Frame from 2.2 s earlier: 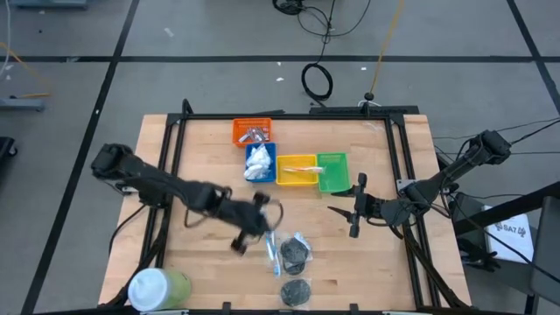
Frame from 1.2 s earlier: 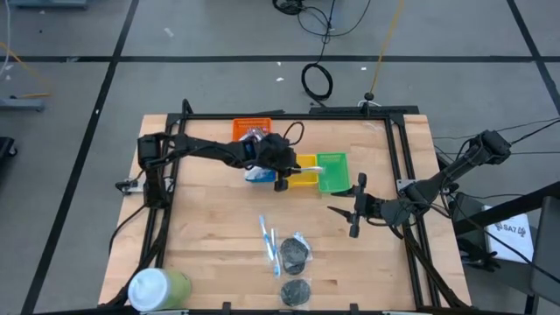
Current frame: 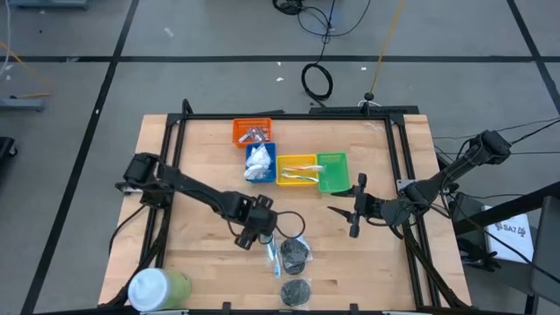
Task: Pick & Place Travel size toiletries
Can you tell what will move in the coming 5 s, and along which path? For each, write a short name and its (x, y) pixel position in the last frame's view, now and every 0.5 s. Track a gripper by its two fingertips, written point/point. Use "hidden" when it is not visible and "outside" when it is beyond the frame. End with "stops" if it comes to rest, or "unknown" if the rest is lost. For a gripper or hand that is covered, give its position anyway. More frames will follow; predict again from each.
wrapped blue and white toothbrush: (266, 237) (267, 238) (282, 212) (297, 186) (305, 168) (302, 170) stops
wrapped blue and white toothbrush: (275, 252) (275, 252) (281, 246) (287, 240) (290, 238) (290, 238) (290, 238) (290, 238) (294, 222) (299, 202) (304, 182)
wrapped round black pad: (294, 251) (294, 251) (302, 246) (310, 240) (313, 238) (313, 238) (313, 238) (313, 238) (318, 234) (324, 228) (330, 222)
wrapped round black pad: (294, 263) (294, 263) (303, 258) (313, 252) (317, 250) (317, 250) (317, 250) (317, 250) (323, 244) (331, 236) (340, 228)
small silver tube: (302, 242) (302, 242) (309, 235) (316, 229) (318, 227) (318, 227) (318, 227) (318, 227) (320, 222) (323, 217) (325, 212)
robot's left gripper: (267, 220)/(260, 233) (263, 226)/(256, 237) (242, 234)/(242, 234) (288, 190)/(288, 191) (303, 171)/(303, 171) (297, 161)/(297, 169) (297, 179)/(295, 194) (292, 225)/(285, 238) (287, 228)/(282, 236) (272, 234)/(272, 234) (294, 186)/(294, 187)

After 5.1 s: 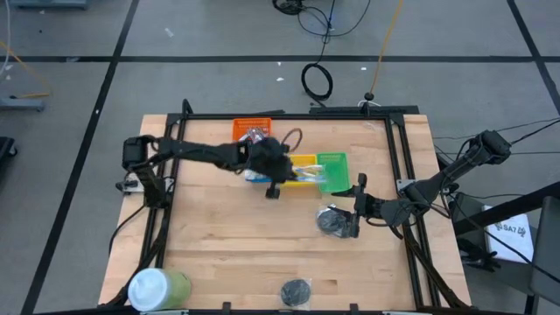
wrapped round black pad: (331, 221) (331, 221) (331, 221) (331, 221) (331, 221) (330, 221) (329, 221) (327, 218) (323, 214) (320, 187) (335, 165)
robot's left gripper: (297, 180)/(297, 180) (299, 174)/(299, 176) (293, 167)/(293, 175) (297, 183)/(294, 195) (293, 203)/(289, 216) stops
robot's right gripper: (328, 206)/(330, 195) (328, 206)/(330, 195) (328, 206)/(330, 195) (342, 216)/(345, 206) (346, 218)/(352, 214) (340, 214)/(345, 211) (340, 212)/(345, 208) (337, 213)/(341, 210) (330, 211)/(330, 211) (328, 184)/(328, 184) (345, 169)/(345, 169)

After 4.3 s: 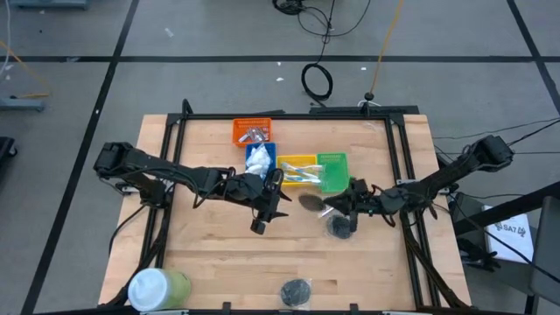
wrapped round black pad: (312, 202) (333, 164) (338, 167) (333, 175) stops
robot's left gripper: (292, 201)/(289, 214) (290, 202)/(287, 214) (290, 202)/(287, 214) (291, 201)/(287, 214) (291, 202)/(287, 214) (295, 203)/(292, 216) (314, 207)/(313, 219) (320, 210)/(321, 221) (314, 217)/(312, 230) (301, 207)/(300, 220) (301, 206)/(300, 220)
robot's right gripper: (323, 202)/(323, 202) (341, 171)/(341, 171) (345, 172)/(345, 172) (338, 178)/(341, 175) (328, 201)/(333, 185) (339, 234)/(341, 221) (339, 213)/(342, 198) (337, 209)/(340, 193) (328, 217)/(328, 204) (330, 215)/(330, 209) (324, 208)/(324, 205)

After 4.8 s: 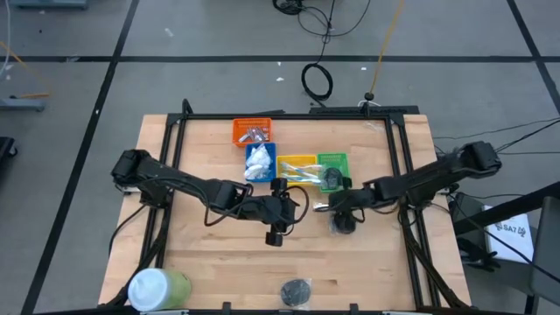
small silver tube: (323, 207) (321, 204) (319, 201) (317, 199) (271, 148) (257, 135) stops
robot's left gripper: (300, 206)/(299, 219) (312, 207)/(312, 221) (324, 187)/(326, 203) (326, 196)/(326, 200) (289, 153)/(291, 158) (253, 125)/(255, 126) (246, 120)/(257, 127) (258, 127)/(267, 144) (259, 152)/(266, 177) (260, 157)/(267, 181) (260, 158)/(267, 182)
robot's right gripper: (329, 210)/(329, 208) (321, 200)/(321, 197) (321, 202)/(321, 198) (319, 202)/(319, 198) (322, 189)/(332, 168) (324, 186)/(336, 164) (324, 186)/(336, 165) (326, 210)/(333, 188) (349, 221)/(353, 205) (352, 226)/(354, 217) (343, 228)/(343, 228)

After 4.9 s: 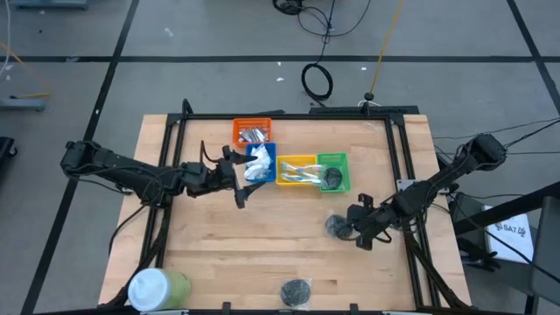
wrapped round black pad: (338, 226) (337, 200) (335, 173) (333, 169) (330, 171) stops
wrapped round black pad: (296, 292) (296, 292) (296, 292) (296, 292) (296, 292) (296, 292) (296, 292) (296, 292) (296, 292) (296, 283) (304, 227)
robot's left gripper: (260, 158)/(267, 182) (262, 160)/(268, 183) (263, 159)/(270, 182) (263, 159)/(270, 182) (265, 164)/(271, 188) (266, 171)/(270, 194) (284, 246)/(274, 269) (297, 276)/(286, 297) (295, 271)/(290, 288) (295, 273)/(295, 273) (303, 226)/(303, 226)
robot's right gripper: (348, 227)/(348, 227) (345, 176)/(345, 176) (343, 171)/(343, 171) (339, 179)/(342, 175) (328, 184)/(334, 171) (333, 179)/(340, 168) (329, 187)/(332, 174) (329, 188)/(332, 174) (329, 188)/(332, 174) (329, 188)/(332, 174) (328, 193)/(329, 179)

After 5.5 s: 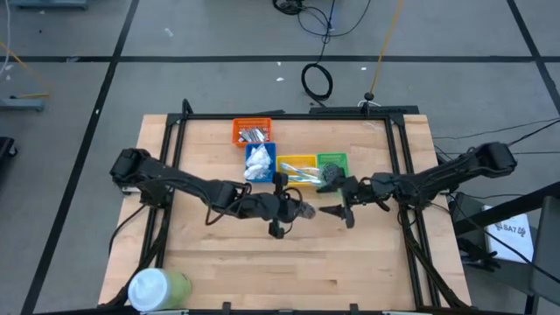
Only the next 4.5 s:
wrapped round black pad: (304, 210) (303, 213) (304, 209) (306, 205) (307, 198) (314, 183) (339, 163) (334, 173) stops
robot's left gripper: (302, 202)/(302, 202) (300, 202)/(300, 202) (300, 199)/(300, 199) (301, 196)/(301, 196) (302, 199)/(302, 199) (278, 198)/(277, 215) (230, 168)/(234, 183) (202, 153)/(206, 165) (200, 153)/(204, 166) (206, 165)/(209, 178)
robot's right gripper: (318, 207)/(315, 192) (316, 206)/(314, 189) (318, 205)/(316, 189) (311, 207)/(310, 193) (310, 199)/(309, 199) (320, 180)/(320, 180) (345, 163)/(345, 163) (334, 179)/(336, 174) (335, 179)/(342, 164) (354, 202)/(351, 181)

